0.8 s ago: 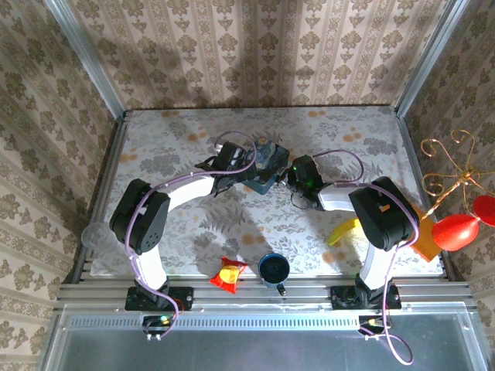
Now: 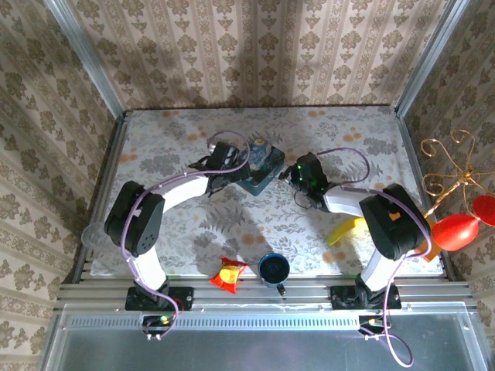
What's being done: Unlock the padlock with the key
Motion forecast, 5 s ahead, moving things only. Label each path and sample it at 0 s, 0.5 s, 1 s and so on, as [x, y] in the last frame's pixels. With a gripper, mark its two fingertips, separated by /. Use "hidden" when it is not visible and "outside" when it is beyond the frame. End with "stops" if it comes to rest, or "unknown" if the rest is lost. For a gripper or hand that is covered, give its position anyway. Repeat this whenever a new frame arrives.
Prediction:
small black padlock with key: [282, 178] [295, 186] [301, 193] [299, 188] [300, 185] [304, 185] [310, 186] stops
robot's left gripper: [218, 176]/[243, 170] [209, 180]/[233, 172] [196, 182]/[218, 169] [191, 186]/[211, 173] [191, 186]/[211, 172] [191, 187]/[211, 173] [194, 187]/[214, 173] [217, 183]/[237, 171] [224, 182]/[240, 172] [232, 171]/[241, 166] [233, 170]/[245, 163]
robot's right gripper: [289, 172]/[289, 172] [301, 179]/[301, 179] [306, 185]/[306, 185] [303, 182]/[303, 182] [301, 178]/[301, 178] [309, 177]/[312, 177] [309, 178]/[320, 179] [281, 142]/[294, 144] [265, 147]/[274, 148] [275, 161]/[281, 162] [278, 167]/[289, 169]

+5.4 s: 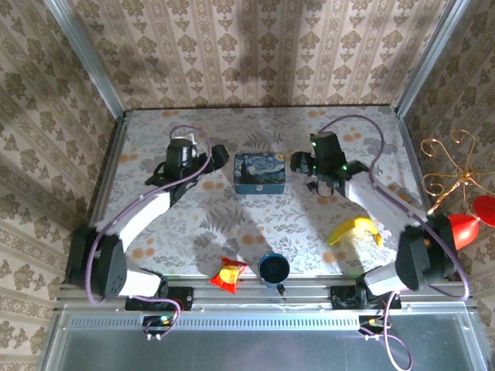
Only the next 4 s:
robot's left gripper: [203, 161]/[225, 152] [146, 185]/[175, 178] [124, 191]/[153, 182] [132, 187]/[161, 183] [144, 185]/[171, 184] [151, 171]/[178, 172] stops
robot's right gripper: [296, 161]/[313, 163] [326, 185]/[355, 187] [341, 184]/[371, 190] [350, 178]/[380, 185] [352, 177]/[383, 183] [344, 180]/[373, 182] [336, 177]/[365, 177] [333, 167]/[360, 168] [330, 169]/[356, 169]

